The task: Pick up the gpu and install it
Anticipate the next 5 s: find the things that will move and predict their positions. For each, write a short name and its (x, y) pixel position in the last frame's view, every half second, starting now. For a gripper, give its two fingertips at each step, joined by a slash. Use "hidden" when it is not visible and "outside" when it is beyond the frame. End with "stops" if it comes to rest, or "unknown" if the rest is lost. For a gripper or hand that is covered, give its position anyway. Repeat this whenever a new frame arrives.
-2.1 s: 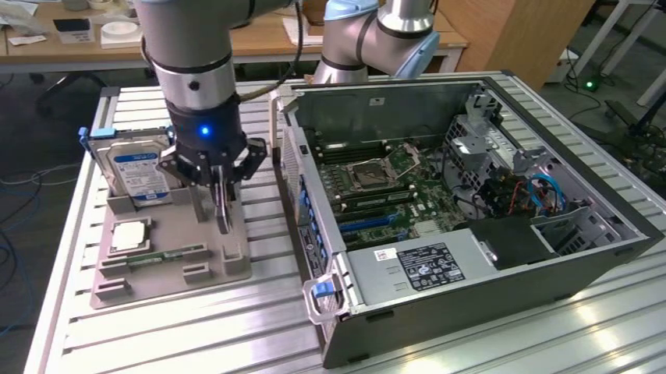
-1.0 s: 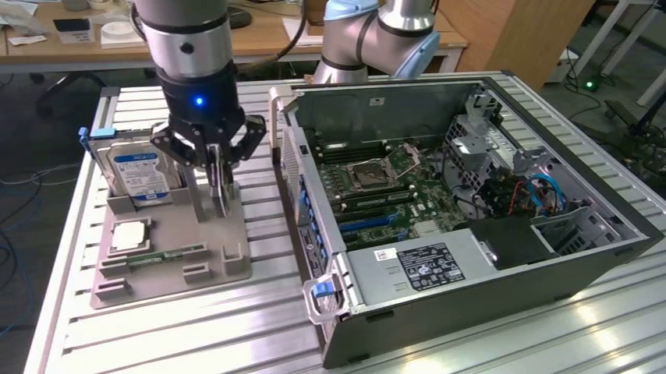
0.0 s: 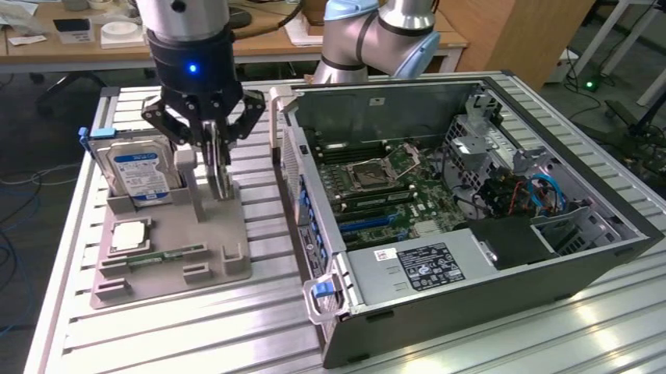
graphics card: (215, 157) (213, 144) (211, 131) (210, 118) (211, 118) (212, 118) (217, 117) (225, 116) (234, 115) (242, 114) (251, 113)
gripper: (225, 160)/(210, 162) (224, 151)/(208, 152) (222, 140)/(206, 142) (220, 128)/(204, 130) (220, 127)/(203, 128) (220, 127)/(203, 128) (225, 126)/(208, 128) (231, 125)/(215, 127) (239, 125)/(223, 126) (247, 124)/(231, 126) (256, 123)/(240, 125)

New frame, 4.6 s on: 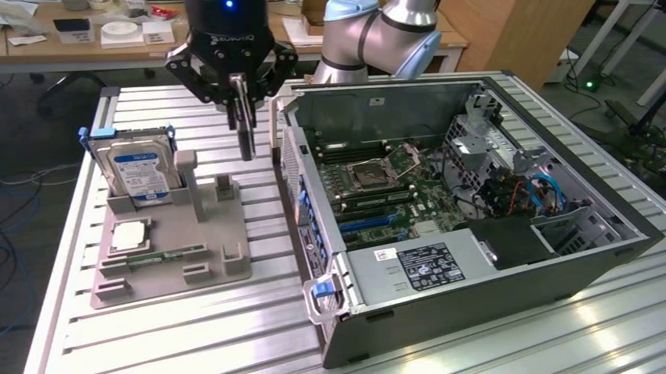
graphics card: (243, 114) (253, 113) (263, 112) (274, 111) (284, 110) (294, 110) (302, 109) (311, 108) (319, 108) (326, 107) (334, 107)
gripper: (249, 124)/(233, 125) (258, 123)/(242, 125) (266, 122)/(251, 124) (276, 121)/(260, 123) (284, 121)/(269, 122) (293, 120)/(278, 121) (301, 119)/(286, 121) (309, 119)/(294, 120) (316, 118)/(302, 119) (323, 117)/(309, 119) (331, 117)/(317, 118)

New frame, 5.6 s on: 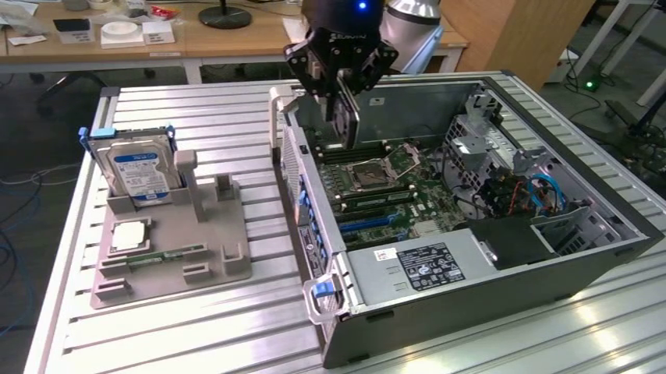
graphics card: (344, 106) (355, 105) (366, 105) (376, 104) (387, 104) (398, 103) (408, 102) (417, 102) (421, 102) stops
gripper: (340, 116)/(326, 117) (351, 115)/(337, 116) (360, 114)/(347, 116) (371, 113)/(358, 115) (382, 112)/(369, 114) (393, 112)/(381, 113) (403, 111)/(391, 112) (414, 110)/(402, 111) (423, 109)/(411, 110) stops

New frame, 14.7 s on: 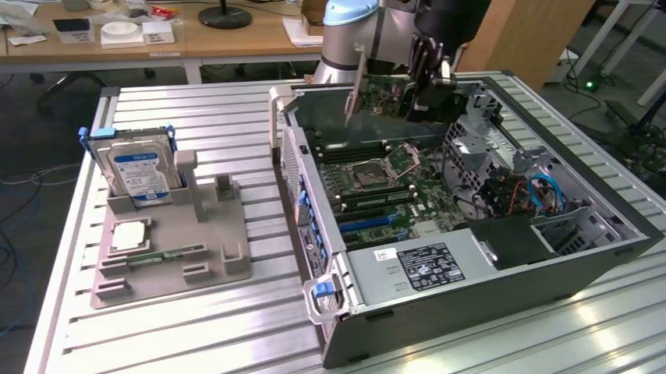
graphics card: (407, 98) (407, 100) (407, 101) (407, 102) (407, 103) (407, 106) (407, 108) (408, 111) (408, 116) (407, 122) (407, 129)
gripper: (410, 112)/(412, 120) (409, 113)/(412, 121) (409, 113)/(412, 122) (409, 114)/(413, 122) (409, 114)/(413, 122) (411, 116)/(416, 124) (411, 117)/(416, 125) (412, 120)/(416, 128) (411, 124)/(416, 132) (412, 132)/(417, 140) (411, 136)/(415, 145)

